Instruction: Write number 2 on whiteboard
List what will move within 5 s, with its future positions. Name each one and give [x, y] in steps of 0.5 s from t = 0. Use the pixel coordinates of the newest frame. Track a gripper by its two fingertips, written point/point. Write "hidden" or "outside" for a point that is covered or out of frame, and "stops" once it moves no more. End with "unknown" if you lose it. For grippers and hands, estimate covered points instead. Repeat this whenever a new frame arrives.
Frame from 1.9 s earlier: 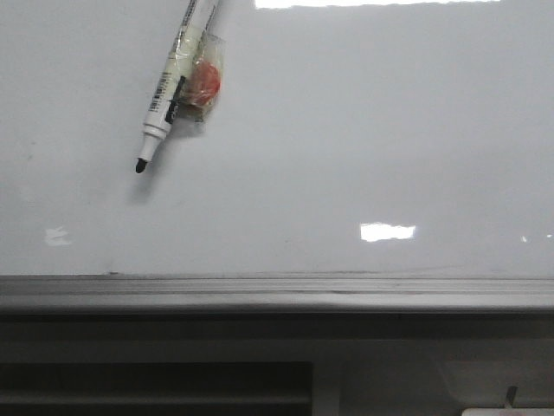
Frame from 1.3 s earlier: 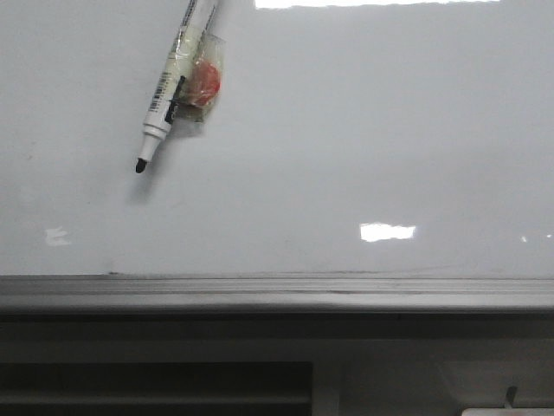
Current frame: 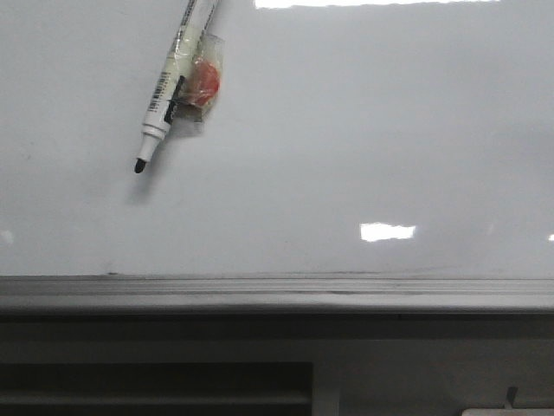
white marker with taped red magnet: [183, 74] [183, 74] [198, 79] [212, 83] [227, 88] [277, 85] [305, 69] [311, 62] [299, 62] hidden [410, 23]
left gripper: outside outside outside outside [222, 132]/[196, 114] [269, 131]/[237, 116] [297, 109]/[265, 96] [306, 91]/[273, 78] [310, 52]/[268, 43] outside outside
right gripper: outside outside outside outside outside [454, 16]/[442, 0] [390, 30]/[371, 5] [376, 23]/[354, 12] [370, 19]/[348, 7] outside [466, 5]/[460, 7]

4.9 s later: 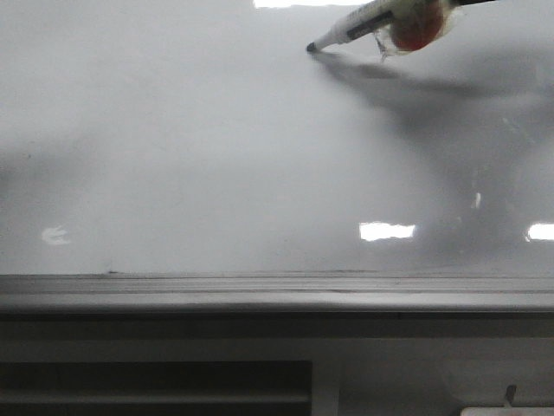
white marker with taped red magnet: [394, 17] [474, 45] [492, 103] [488, 130] [394, 37] [335, 22] [261, 15] [173, 5] [116, 11] [165, 51] [180, 66]
left gripper: outside outside outside outside outside [313, 49]/[264, 42] outside outside [137, 13]/[104, 28] [200, 36]/[176, 85] [218, 50]/[152, 90]
right gripper: [455, 2]/[443, 0] [511, 16]/[528, 33] outside outside outside outside outside outside outside outside outside

